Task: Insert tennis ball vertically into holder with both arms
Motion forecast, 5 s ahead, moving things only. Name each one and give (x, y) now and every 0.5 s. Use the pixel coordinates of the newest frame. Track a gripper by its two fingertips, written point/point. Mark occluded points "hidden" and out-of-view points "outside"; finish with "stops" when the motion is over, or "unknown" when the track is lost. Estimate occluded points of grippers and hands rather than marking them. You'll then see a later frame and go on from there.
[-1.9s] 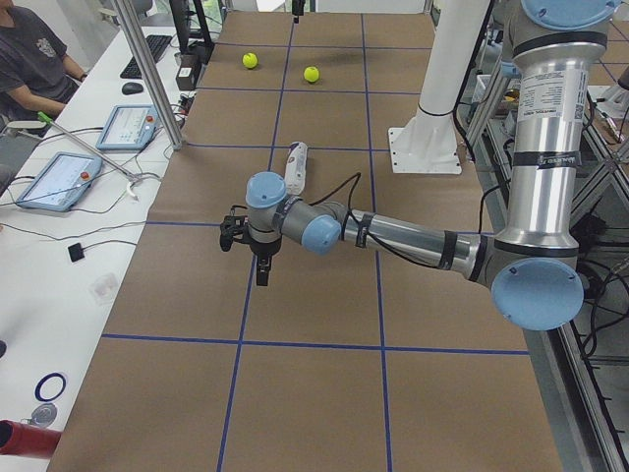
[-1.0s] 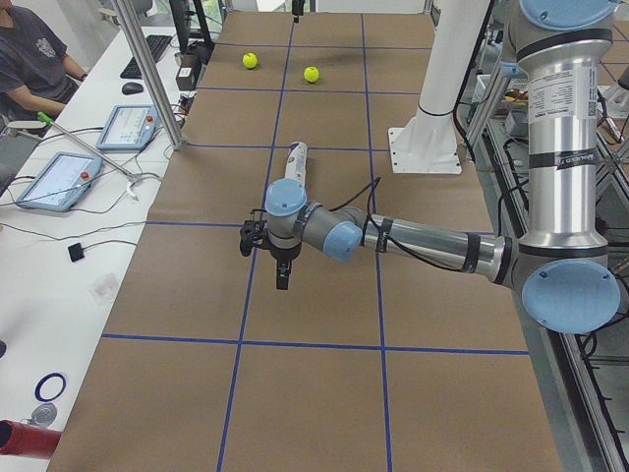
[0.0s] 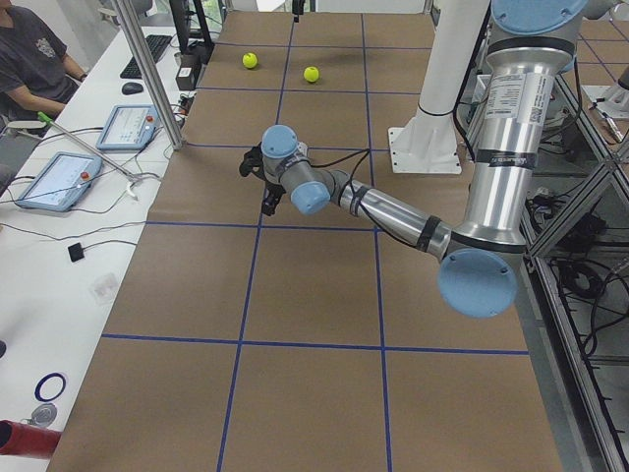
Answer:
clear tennis ball can: (296, 168) (296, 168) (296, 168) (296, 168) (296, 168) (296, 168) (296, 168) (296, 168) (295, 168) (295, 162) (294, 150)
robot's left gripper: (272, 213)/(286, 190) (276, 166)/(295, 152) (282, 143)/(305, 136) (286, 136)/(308, 132) (287, 138)/(304, 136) (285, 139)/(307, 138) (288, 143)/(310, 144) (289, 142)/(311, 144) (288, 145)/(310, 147) stops

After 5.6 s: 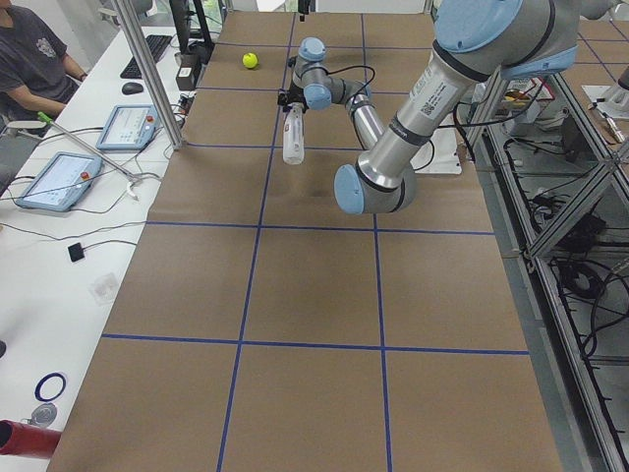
clear tennis ball can: (293, 135) (293, 128) (293, 120) (293, 113) (296, 115) (299, 117) (303, 119) stops
robot's left gripper: (285, 111)/(303, 113) (282, 84)/(300, 82) (276, 78)/(293, 74) (283, 92)/(300, 86) (292, 97)/(309, 90) (294, 99)/(310, 92) (294, 101)/(310, 93) stops
robot's right gripper: (304, 22)/(308, 15) (302, 21)/(306, 15) (300, 22)/(303, 16) (298, 24)/(301, 18) (296, 30)/(300, 25) (297, 33)/(300, 27) (297, 34)/(301, 28) (297, 35)/(301, 29) (299, 39)/(303, 33) (308, 58)/(310, 50) (316, 72)/(316, 61)

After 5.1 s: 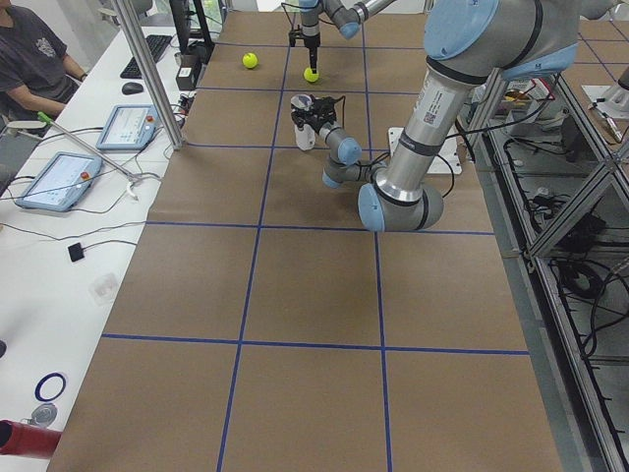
yellow tennis ball: (312, 75) (312, 75) (312, 75) (310, 74) (308, 74) (300, 74) (290, 72) (287, 73) (289, 80) (292, 87) (296, 94)
robot's right gripper: (316, 73)/(316, 62) (315, 76)/(316, 64) (312, 80)/(312, 68) (311, 80)/(312, 70) (309, 80)/(310, 71) (298, 78)/(302, 71) (287, 76)/(293, 71) (281, 72)/(289, 69) (284, 81)/(291, 79) (292, 90)/(300, 87) (298, 94)/(305, 91)

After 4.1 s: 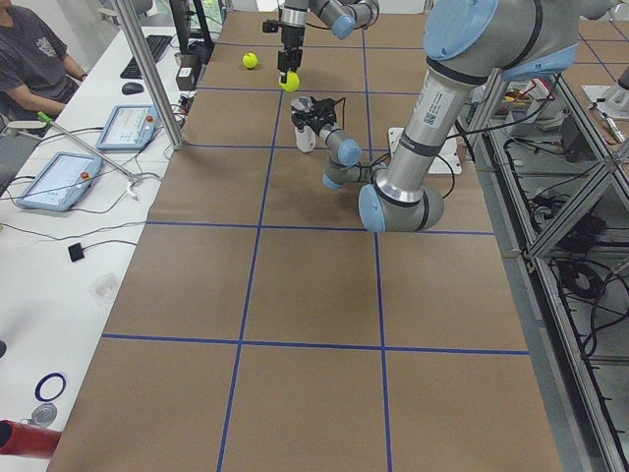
yellow tennis ball: (289, 82) (293, 88) (297, 95) (302, 102) (303, 115) (305, 129) (307, 142) stops
robot's right gripper: (285, 84)/(293, 82) (294, 91)/(301, 88) (298, 94)/(305, 91) (298, 94)/(308, 90) (299, 94)/(308, 90) (297, 87)/(307, 83) (278, 68)/(287, 62) (257, 47)/(265, 38) (244, 47)/(253, 38) (243, 58)/(253, 51) (246, 63)/(256, 55)

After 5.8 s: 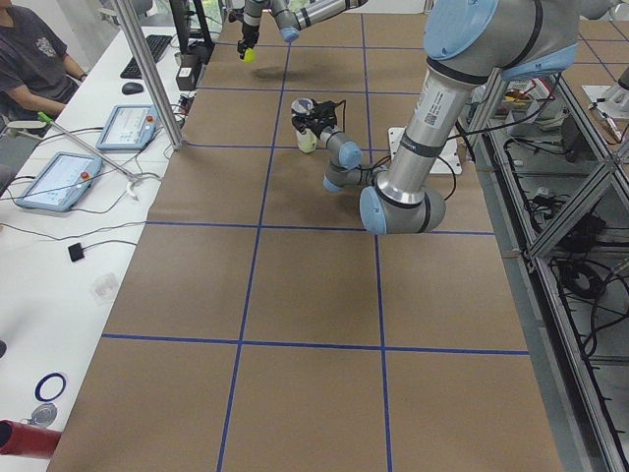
yellow tennis ball: (248, 54) (270, 56) (292, 57) (304, 64) (306, 76) (309, 87) (308, 97) (307, 107) (307, 120) (308, 130) (308, 130)
robot's left gripper: (294, 110)/(312, 101) (295, 109)/(313, 101) (296, 109)/(314, 100) (298, 108)/(317, 99) (298, 108)/(317, 99) (298, 108)/(317, 99) (298, 107)/(317, 98) (298, 107)/(317, 99) (299, 107)/(317, 98) (301, 102)/(322, 92) (283, 122)/(302, 110)
robot's right gripper: (244, 58)/(251, 53) (262, 47)/(272, 43) (290, 59)/(301, 56) (302, 69)/(312, 67) (305, 84)/(315, 81) (302, 92)/(312, 88) (301, 95)/(310, 91) (299, 94)/(312, 89) (299, 92)/(312, 87) (293, 84)/(306, 79) (287, 72)/(296, 64)

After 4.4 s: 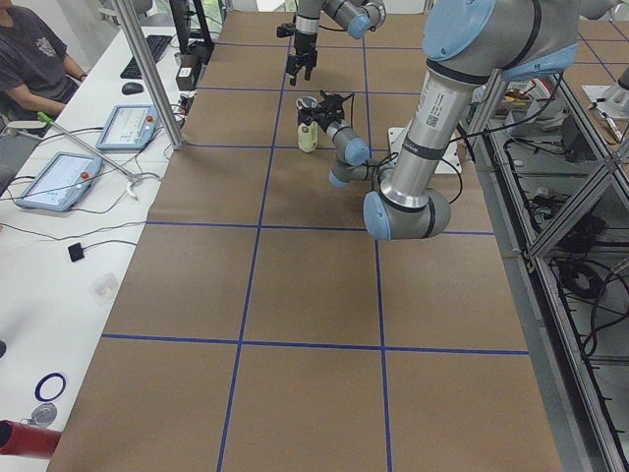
robot's left gripper: (300, 102)/(321, 92) (290, 117)/(310, 105) (245, 156)/(263, 141) (198, 187)/(211, 169) (193, 216)/(200, 192) (213, 263)/(221, 236) (246, 312)/(249, 282) (264, 307)/(262, 277) (284, 316)/(286, 284) (298, 334)/(302, 301) (296, 330)/(298, 297)
robot's right gripper: (294, 86)/(307, 81) (288, 76)/(298, 68) (284, 58)/(291, 48) (280, 50)/(286, 39) (280, 40)/(285, 31) (289, 27)/(293, 19) (305, 20)/(307, 14) stops

